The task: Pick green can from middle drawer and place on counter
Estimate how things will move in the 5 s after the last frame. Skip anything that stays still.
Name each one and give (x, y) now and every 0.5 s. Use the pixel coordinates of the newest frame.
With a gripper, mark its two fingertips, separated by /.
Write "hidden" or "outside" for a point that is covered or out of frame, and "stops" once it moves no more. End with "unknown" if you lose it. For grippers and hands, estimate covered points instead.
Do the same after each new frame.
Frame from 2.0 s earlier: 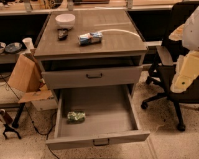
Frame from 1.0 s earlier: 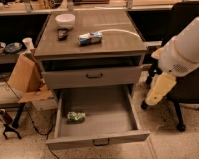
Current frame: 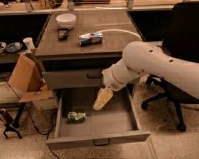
robot gripper with yellow fingers: (96, 108)/(103, 73) (88, 114)/(94, 82) (85, 118)/(90, 87) (85, 118)/(90, 87) (80, 116)/(84, 89) (72, 117)/(75, 92) (67, 120)/(69, 97) (65, 123)/(68, 100) (64, 125)/(68, 101) (64, 126)/(68, 102) (69, 128)/(74, 103)

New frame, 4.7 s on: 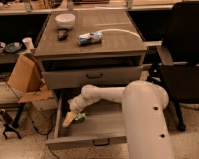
green can: (76, 116) (76, 116) (76, 116) (76, 117) (76, 119) (76, 119) (76, 119) (75, 119) (75, 120) (78, 120) (85, 118)
robot gripper with yellow fingers: (64, 126)/(68, 102) (72, 128)/(76, 103) (76, 132)/(81, 107) (77, 135)/(83, 110) (77, 136)/(83, 111) (76, 135)/(82, 109) (76, 133)/(81, 110) (76, 130)/(80, 113) (75, 127)/(78, 115) (79, 127)/(81, 116) (85, 126)/(88, 114)

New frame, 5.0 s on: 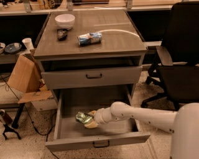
green can: (85, 118) (93, 111) (99, 102) (100, 88) (102, 75) (105, 64) (107, 52) (114, 36) (118, 28) (119, 23) (118, 27)
robot gripper with yellow fingers: (85, 126)/(88, 114) (95, 120)/(97, 106) (100, 110)/(104, 96) (101, 97)/(105, 83) (103, 85)/(108, 70) (106, 74)/(111, 58) (109, 63)/(114, 47) (116, 48)/(121, 30) (119, 39)/(124, 22) (119, 33)/(125, 18) (119, 36)/(124, 21)

